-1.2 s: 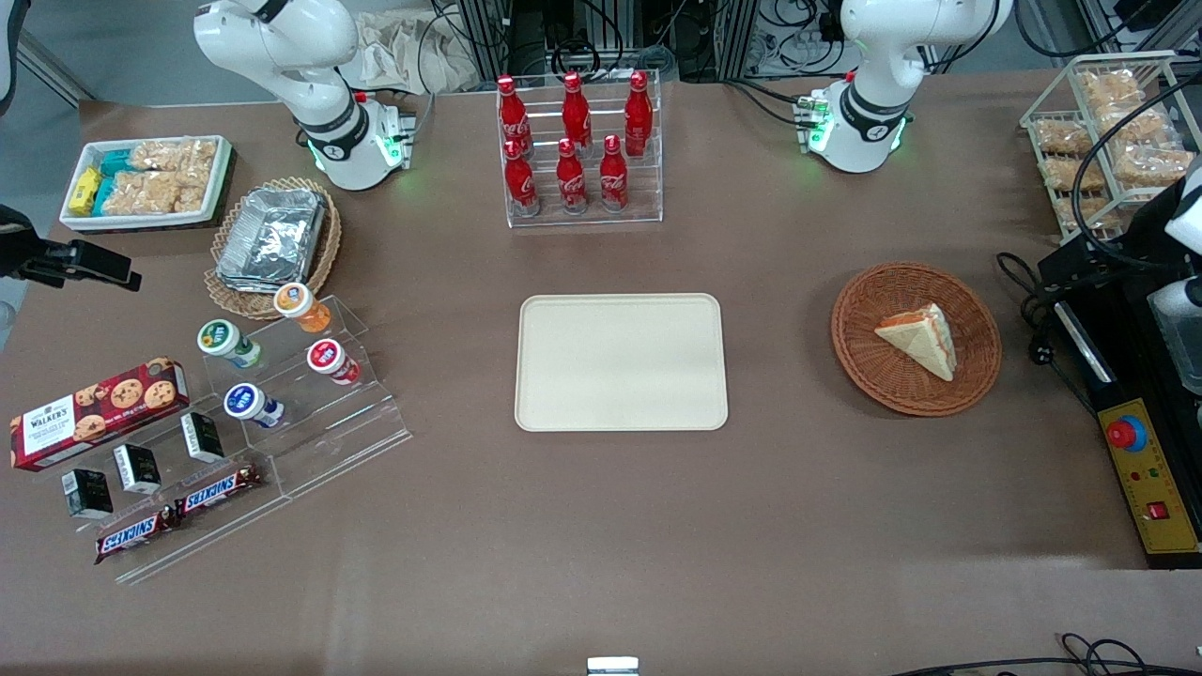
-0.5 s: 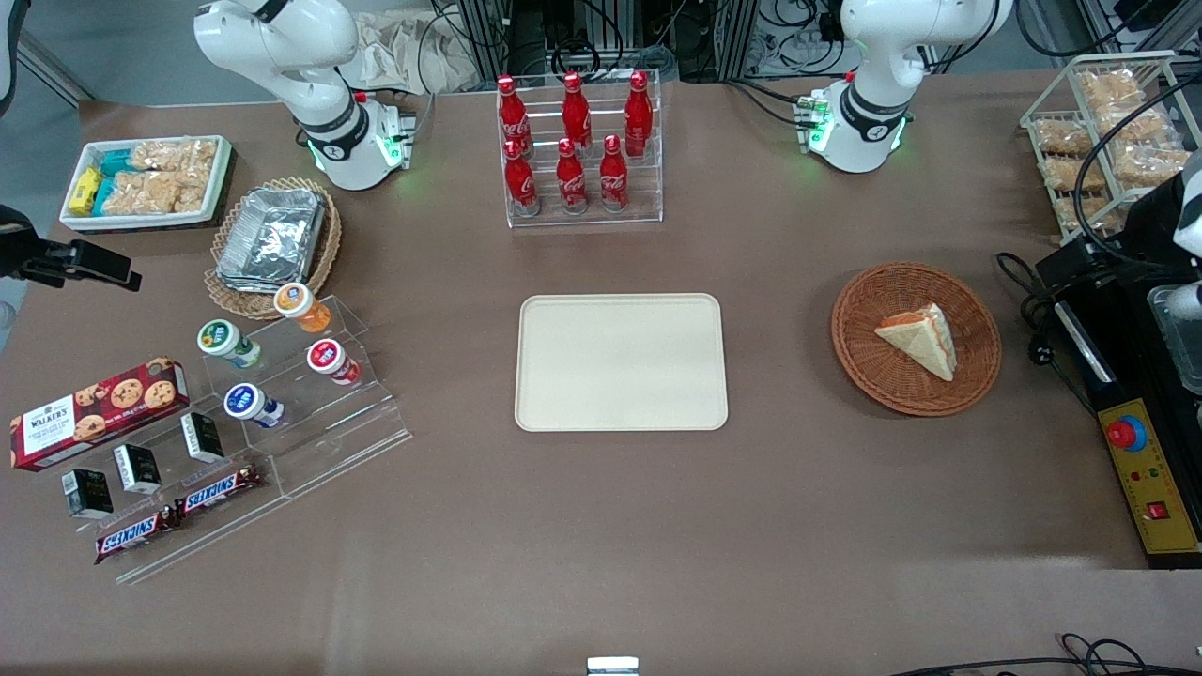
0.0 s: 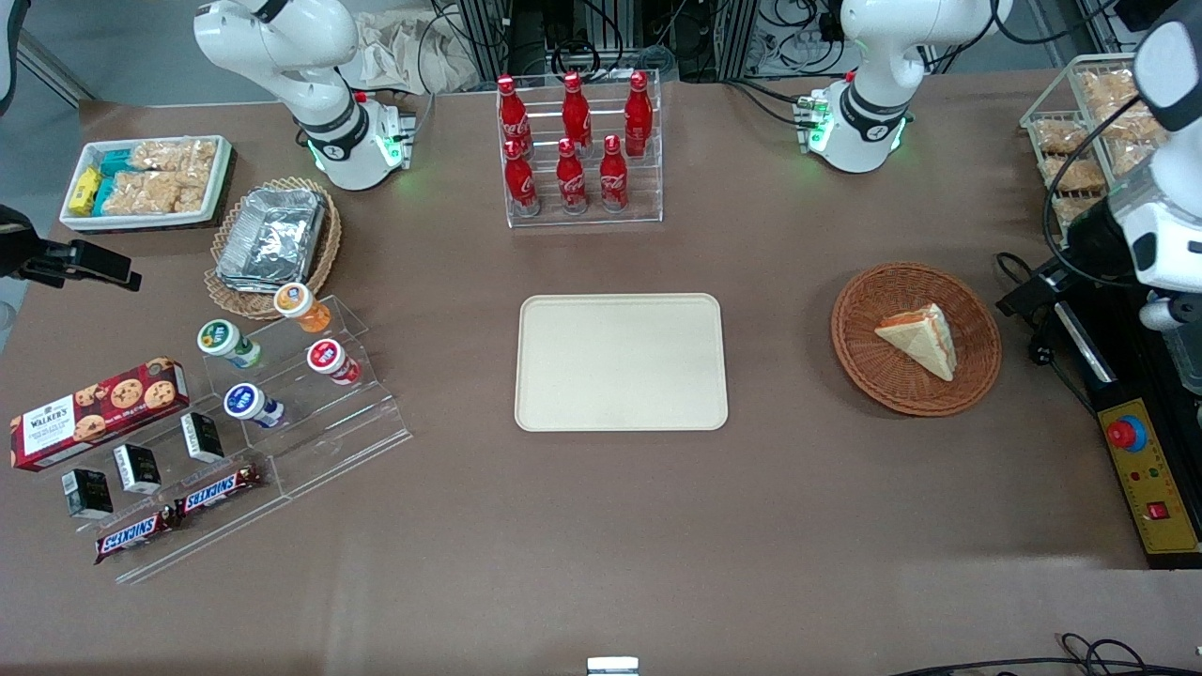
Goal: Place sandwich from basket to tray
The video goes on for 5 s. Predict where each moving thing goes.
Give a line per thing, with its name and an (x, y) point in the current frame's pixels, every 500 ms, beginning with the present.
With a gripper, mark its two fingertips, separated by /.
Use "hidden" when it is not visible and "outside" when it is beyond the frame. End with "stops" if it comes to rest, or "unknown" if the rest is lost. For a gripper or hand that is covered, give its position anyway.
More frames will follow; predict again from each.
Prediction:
triangular sandwich: (920, 338) (920, 338) (920, 338) (920, 338) (934, 333) (953, 327) (958, 310) (947, 281) (916, 266) (810, 309) (751, 344)
gripper: (1006, 310)/(1053, 274) (958, 311)/(990, 271) (936, 327)/(958, 288) (918, 345)/(936, 307) (916, 344)/(926, 323) (930, 338)/(937, 325) (987, 303)/(998, 293) (1019, 257)/(1036, 251) (907, 229)/(927, 228) (793, 275)/(812, 273) (726, 311)/(742, 309)

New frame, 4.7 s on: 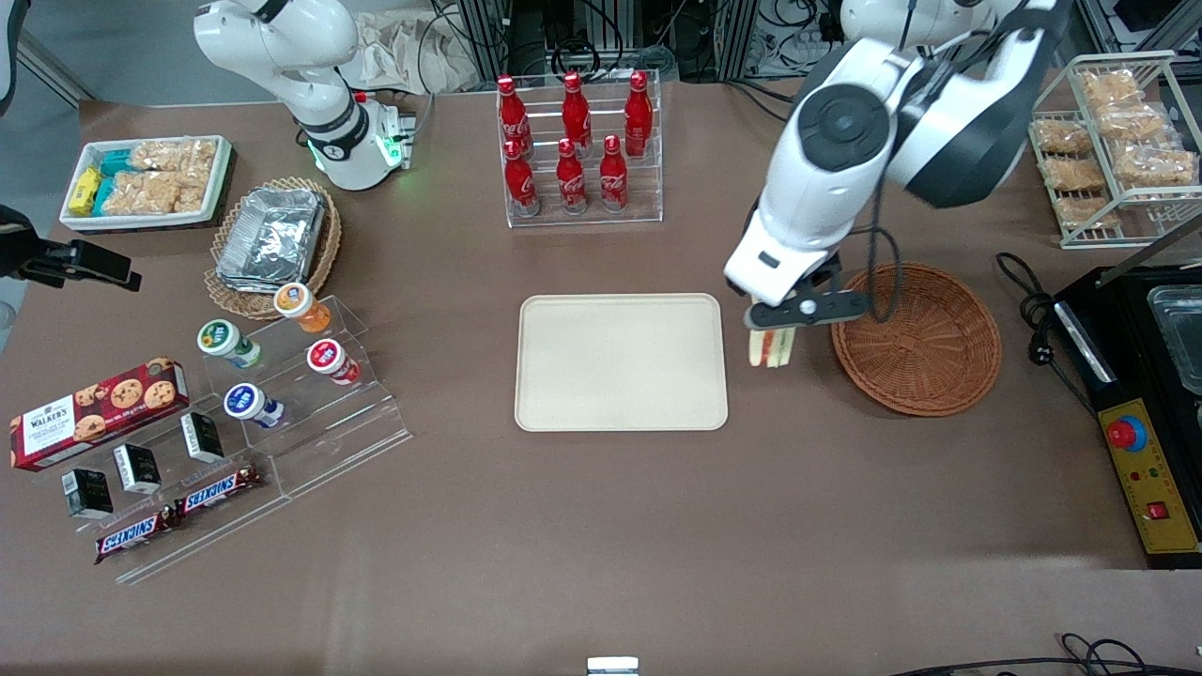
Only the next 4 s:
triangular sandwich: (772, 334) (733, 352) (704, 369) (695, 382) stops
gripper: (760, 297)/(778, 294) (713, 319)/(729, 318) (699, 341)/(713, 341) (687, 364)/(701, 363) (684, 369)/(706, 367) (674, 378)/(725, 373) (691, 362)/(749, 346) (813, 294)/(882, 273) (993, 211)/(1074, 213)

